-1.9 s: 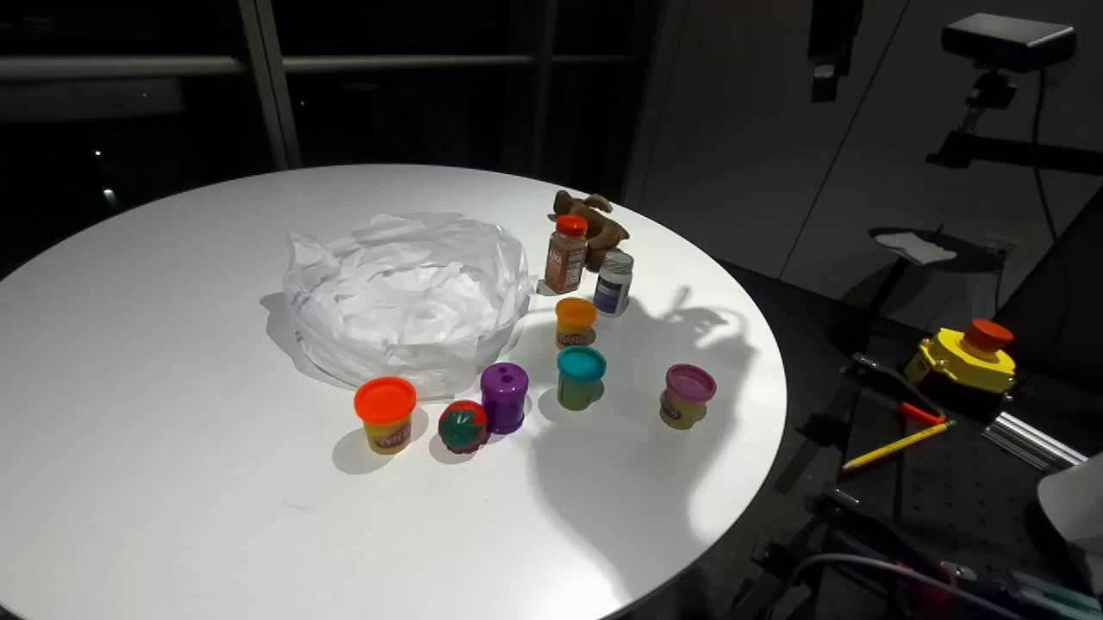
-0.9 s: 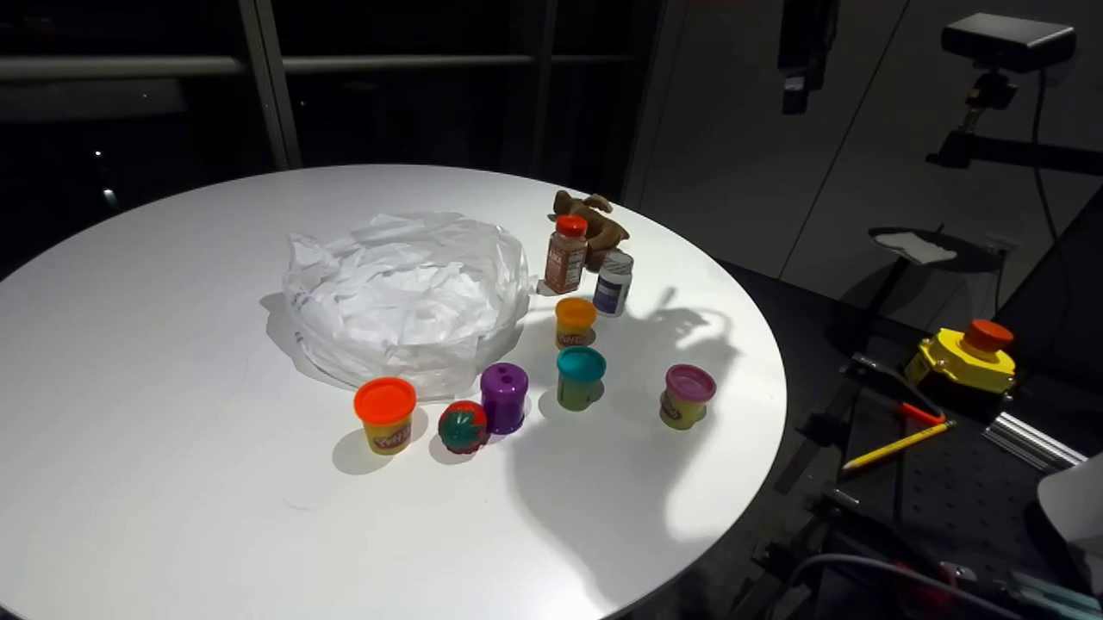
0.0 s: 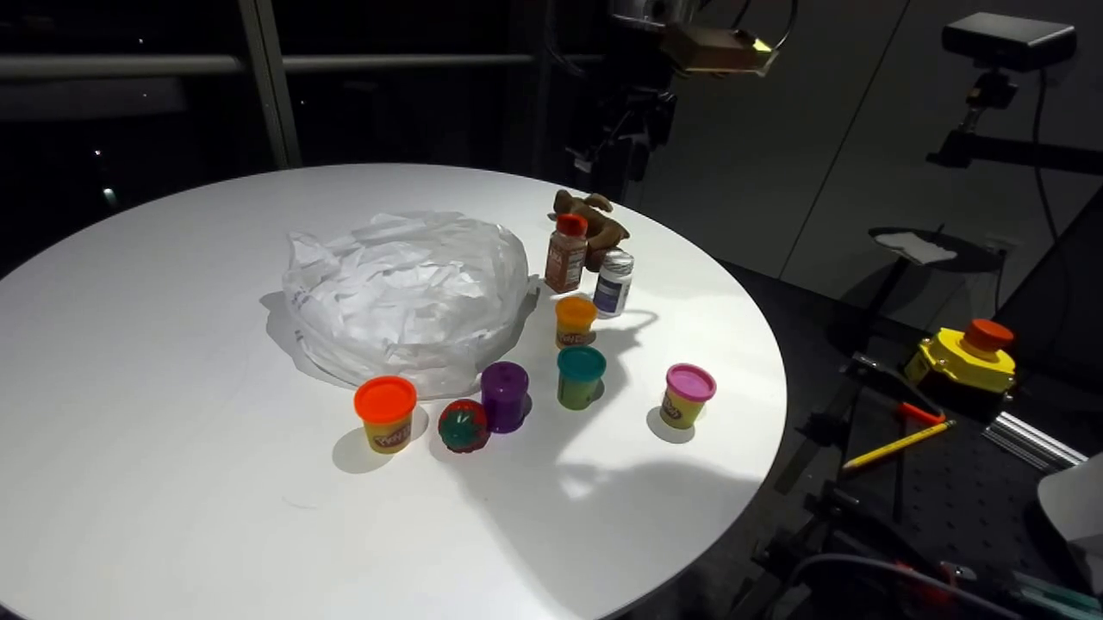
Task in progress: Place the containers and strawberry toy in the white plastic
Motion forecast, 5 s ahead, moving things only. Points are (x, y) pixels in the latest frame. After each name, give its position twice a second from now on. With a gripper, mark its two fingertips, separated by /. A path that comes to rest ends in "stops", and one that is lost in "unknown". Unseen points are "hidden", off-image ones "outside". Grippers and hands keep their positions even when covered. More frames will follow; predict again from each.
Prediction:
red-capped spice bottle: (565, 255) (565, 255) (570, 256) (575, 251) (537, 207) (480, 240) (416, 284) (421, 285) (452, 272) (487, 260) (527, 254)
white plastic bag: (408, 301) (408, 301) (408, 301) (408, 301) (408, 301) (410, 300) (373, 306) (371, 304) (386, 298) (413, 291) (455, 285)
gripper: (633, 179)/(588, 190) (601, 203)/(557, 215) (595, 218)/(563, 228) (600, 225)/(577, 232) (562, 161)/(535, 167) (499, 190)/(469, 200) (432, 251)/(401, 266) (393, 255)/(359, 273) (439, 238)/(412, 260) (501, 220)/(476, 236) (545, 220)/(522, 236)

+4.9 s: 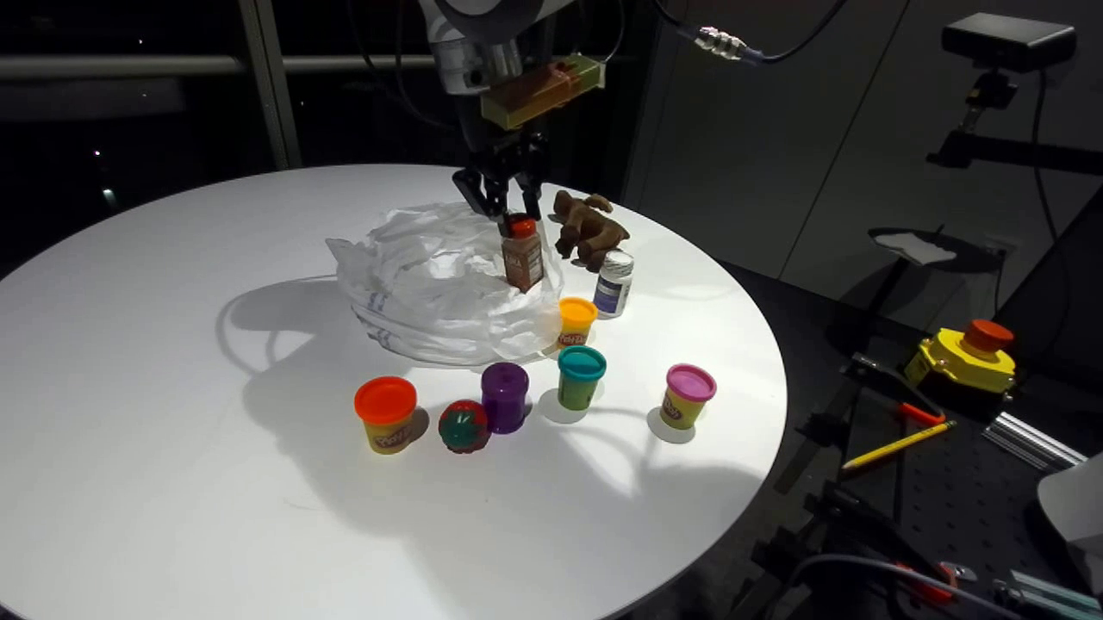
red-capped spice bottle: (522, 255) (540, 250) (510, 264) (476, 279) (460, 285) stops
white pill bottle: (612, 284) (612, 284) (612, 284) (612, 284) (612, 284) (612, 284) (612, 284) (612, 284) (612, 284) (613, 283) (602, 246)
gripper: (534, 218)/(511, 233) (555, 213)/(533, 229) (503, 174)/(475, 186) (481, 236)/(453, 248) (482, 243)/(442, 260) (495, 143)/(433, 160) (612, 149)/(564, 173) (660, 219)/(624, 242) (654, 257)/(619, 279) (635, 265)/(609, 281) (624, 258)/(605, 270)

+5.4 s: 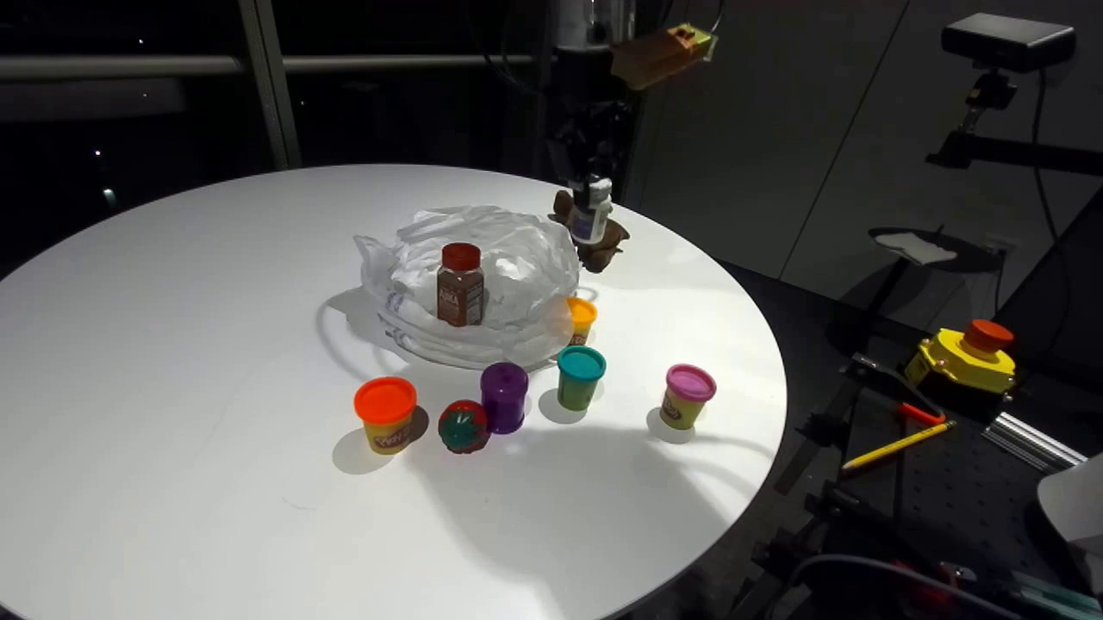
white pill bottle: (589, 210) (550, 196) (548, 263) (534, 274) (527, 282) stops
gripper: (603, 190)/(584, 204) (563, 174)/(541, 189) (560, 243)/(539, 257) (549, 255)/(527, 267) (539, 254)/(503, 272) (559, 182)/(510, 196) (654, 174)/(602, 186) (725, 280)/(684, 306) (734, 329)/(704, 365) (712, 358)/(688, 401) (688, 367)/(670, 395)

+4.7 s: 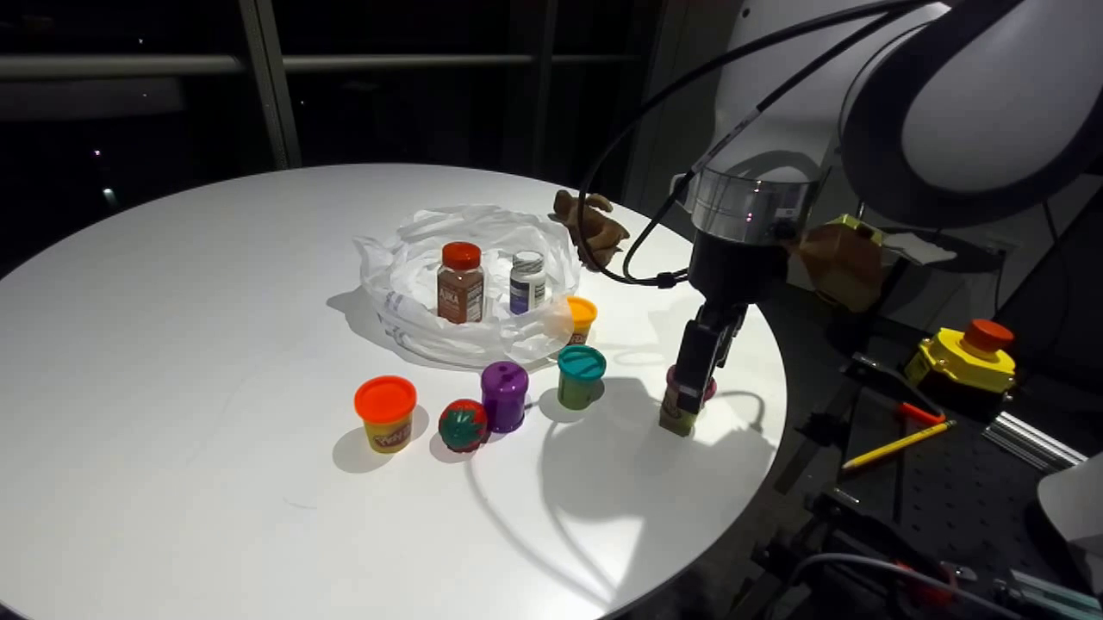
pink-lidded Play-Doh tub: (686, 400) (671, 382) (622, 304) (568, 229) (511, 194) (504, 224) (499, 248) stops
gripper: (711, 366)/(688, 409) (672, 356)/(656, 376) (650, 304)/(629, 318) (569, 189)/(540, 193) (518, 174)/(489, 176) (508, 217)/(481, 221) (509, 219)/(472, 223) (499, 148)/(438, 147) (599, 151)/(552, 173) (666, 222)/(648, 247) (648, 290)/(629, 318)

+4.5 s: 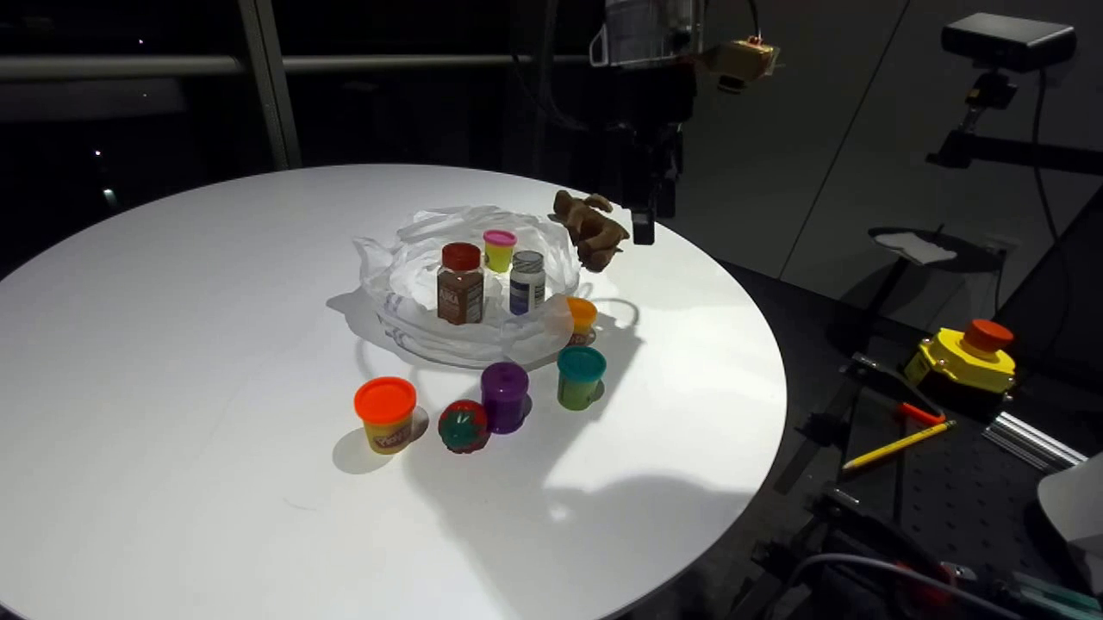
orange-lidded Play-Doh tub: (574, 324) (574, 324) (574, 324) (574, 324) (577, 323) (576, 309) (576, 255) (554, 203) (549, 209) (556, 255) (551, 260)
gripper: (664, 216)/(645, 241) (651, 287)/(632, 315) (621, 314)/(599, 345) (604, 307)/(580, 339) (591, 314)/(575, 336) (584, 315)/(571, 330) (591, 253)/(575, 268) (567, 200)/(546, 212) (561, 205)/(539, 213) (573, 258)/(551, 266) (563, 264)/(541, 271)

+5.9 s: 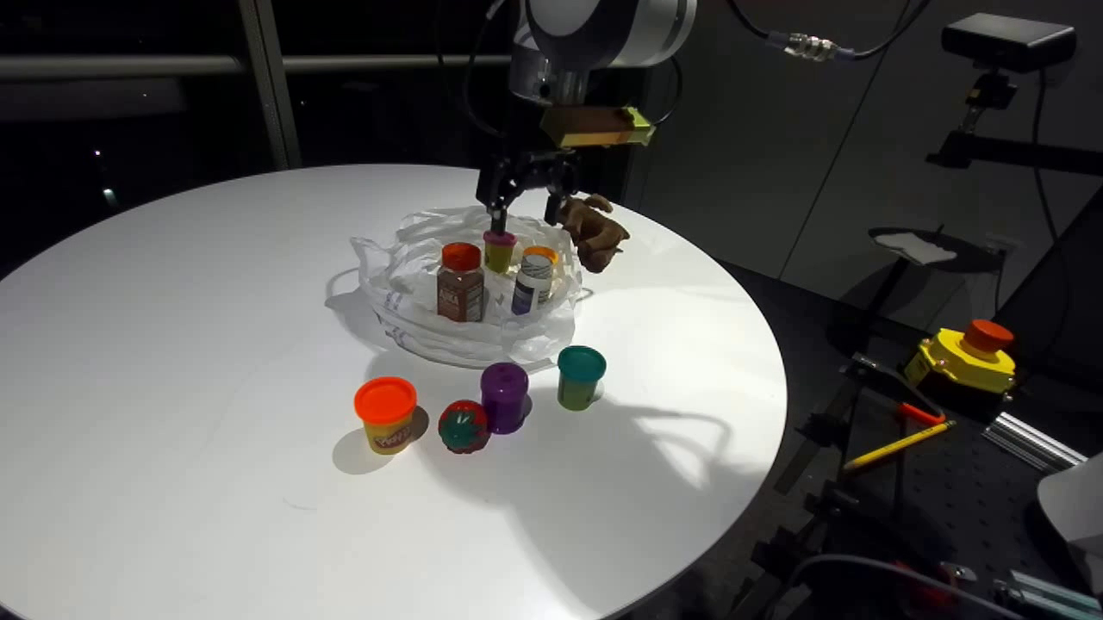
teal-lidded Play-Doh tub: (579, 377) (579, 377) (579, 377) (579, 377) (579, 377) (579, 377) (581, 373) (553, 313) (503, 232) (460, 184) (458, 215)
gripper: (548, 223)/(500, 234) (548, 173)/(486, 180) (616, 242)/(553, 261) (639, 300)/(581, 327) (632, 334)/(580, 364) (619, 352)/(571, 385) (600, 361)/(569, 382) (583, 325)/(554, 340) (508, 198)/(471, 203) (477, 177)/(441, 181) (478, 215)/(444, 221)

